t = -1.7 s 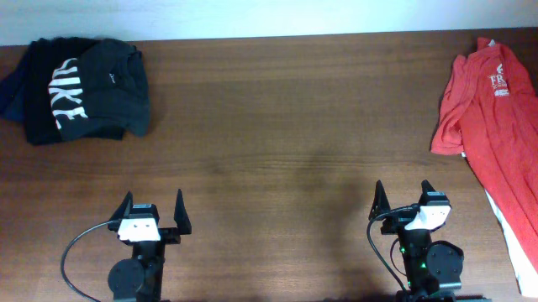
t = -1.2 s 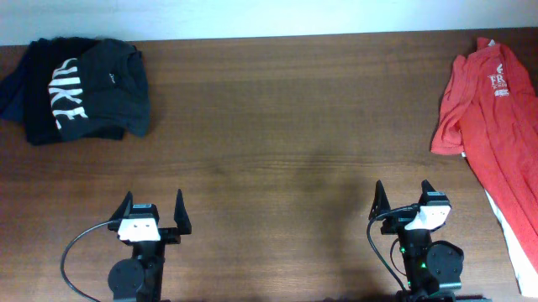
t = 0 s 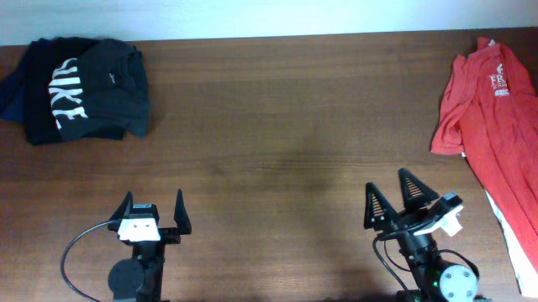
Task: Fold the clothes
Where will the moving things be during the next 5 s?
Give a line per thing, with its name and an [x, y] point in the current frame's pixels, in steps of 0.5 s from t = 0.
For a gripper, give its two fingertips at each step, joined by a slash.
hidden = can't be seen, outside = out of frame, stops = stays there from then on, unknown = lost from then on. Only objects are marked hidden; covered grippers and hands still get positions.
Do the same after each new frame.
red T-shirt with white print: [499, 134] [499, 134] [495, 134] [485, 134] [410, 168] [330, 192] [331, 190] [330, 189] [322, 184] [314, 179] [314, 165]
robot's right gripper: [372, 182]/[403, 169] [437, 80]/[485, 94] [434, 128]/[457, 134] [442, 131]/[443, 131] [286, 74]/[286, 74] [307, 81]/[355, 67] [356, 88]/[386, 96] [356, 93]/[356, 93] [285, 56]/[325, 55] [383, 100]/[417, 109] [396, 93]/[397, 93]

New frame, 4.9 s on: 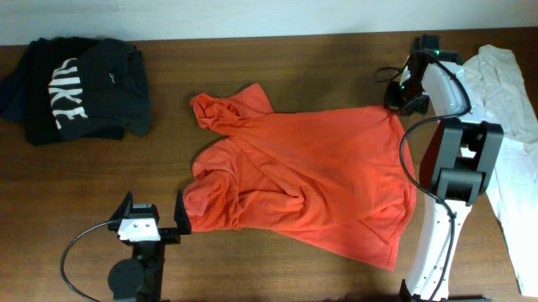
red T-shirt with white print: [308, 174] [329, 148] [332, 145] [332, 145] [332, 145] [332, 145] [276, 165] [276, 165] [274, 159] [269, 131] [294, 110]
robot's left gripper: [132, 193]/[178, 192] [132, 193]/[178, 192] [144, 178]/[193, 190] [225, 166]/[264, 173] [214, 201]/[240, 196] [220, 203]/[222, 203] [114, 203]/[114, 203] [117, 201]/[117, 201] [121, 200]/[121, 200] [104, 126]/[104, 126] outside
robot's right gripper: [393, 112]/[393, 112] [429, 52]/[467, 66] [385, 47]/[429, 59] [462, 128]/[505, 157] [455, 130]/[493, 158] [454, 132]/[493, 161] [399, 151]/[441, 170] [338, 219]/[379, 232] [337, 244]/[362, 254] [438, 95]/[438, 95] outside

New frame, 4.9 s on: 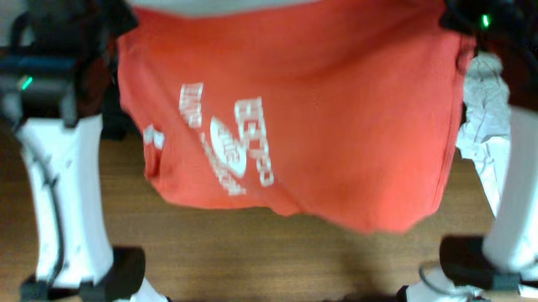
red T-shirt with white print: [296, 113] [285, 99] [281, 98] [285, 118] [289, 137] [290, 142] [291, 143] [291, 143] [286, 146] [282, 149] [279, 150]
robot's left gripper: outside outside [142, 101]/[142, 101] [158, 163]/[158, 163] [169, 158]/[169, 158] [163, 199]/[163, 199] [183, 150]/[184, 150] [188, 175]/[192, 174] [159, 210]/[159, 210] [146, 200]/[147, 199] [146, 200]/[147, 199]
robot's right gripper: outside [470, 24]/[470, 24] [474, 103]/[474, 103] [480, 165]/[481, 165] [449, 176]/[449, 176] [452, 198]/[452, 198] [433, 163]/[434, 163] [404, 169]/[415, 174] [395, 178]/[402, 182] [393, 163]/[405, 168] [399, 161]/[416, 168]

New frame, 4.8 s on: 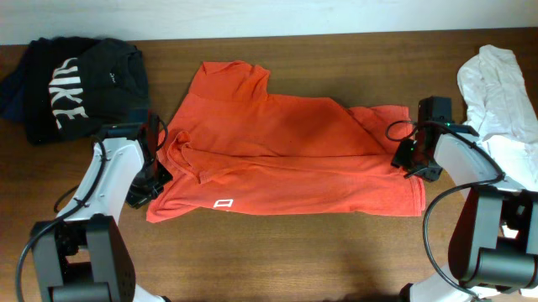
robot's left gripper: [146, 200]/[147, 199] [145, 199]/[147, 198] [144, 190]/[149, 187] [194, 186]/[224, 173] [182, 173]/[204, 159] [189, 165]/[199, 159] [192, 158]/[193, 158] [189, 133]/[200, 126] [170, 153]/[188, 142] [182, 116]/[185, 114] [210, 157]/[236, 146]
robot's right gripper: [398, 163]/[418, 172] [402, 166]/[412, 170] [404, 140]/[427, 149] [390, 119]/[426, 135] [389, 122]/[425, 138] [389, 123]/[425, 139] [389, 125]/[425, 141] [388, 127]/[425, 143] [388, 126]/[425, 142] [383, 137]/[419, 153] [383, 142]/[419, 157]

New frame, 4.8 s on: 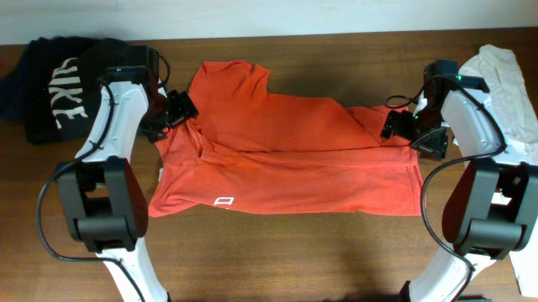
red T-shirt with white print: [279, 150] [279, 150] [279, 149] [277, 149] [274, 154] [270, 159] [269, 160] [269, 160] [277, 172] [277, 172] [276, 180]
robot's left gripper: [168, 135]/[196, 117] [190, 158]/[215, 147] [210, 137]/[210, 137] [194, 147]/[202, 143] [182, 197]/[182, 197] [133, 144]/[172, 124] [189, 74]/[221, 78] [197, 94]/[197, 94] [201, 122]/[201, 122] [201, 131]/[201, 131] [200, 128]/[200, 128]
robot's right gripper: [383, 140]/[419, 156] [383, 142]/[419, 158] [383, 143]/[419, 158] [392, 159]/[404, 163] [380, 184]/[381, 184] [384, 135]/[422, 149] [360, 150]/[402, 155] [362, 146]/[404, 152] [384, 103]/[426, 109] [369, 114]/[399, 119] [403, 115]/[403, 116]

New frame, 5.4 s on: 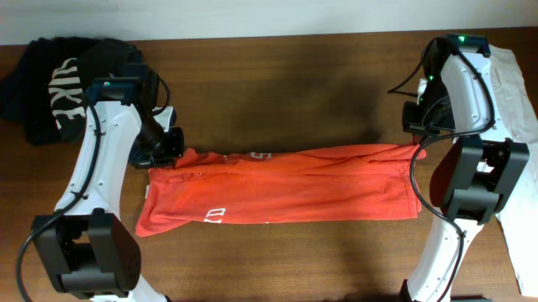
red T-shirt with white print: [276, 187] [273, 191] [272, 193] [259, 194] [224, 197] [231, 196] [256, 193] [235, 195] stops
robot's left gripper: [175, 165]/[175, 165] [167, 191]/[167, 191] [202, 174]/[202, 174] [190, 180]/[190, 180] [126, 188]/[126, 188] [127, 182]/[160, 161] [173, 150]/[209, 139] [169, 148]/[205, 138] stops
robot's right gripper: [415, 145]/[415, 145] [410, 176]/[413, 176] [396, 170]/[414, 175] [379, 180]/[386, 182] [348, 165]/[378, 170] [331, 183]/[335, 184] [388, 158]/[388, 158] [287, 161]/[287, 161] [272, 177]/[302, 170] [269, 187]/[273, 186] [304, 163]/[304, 163]

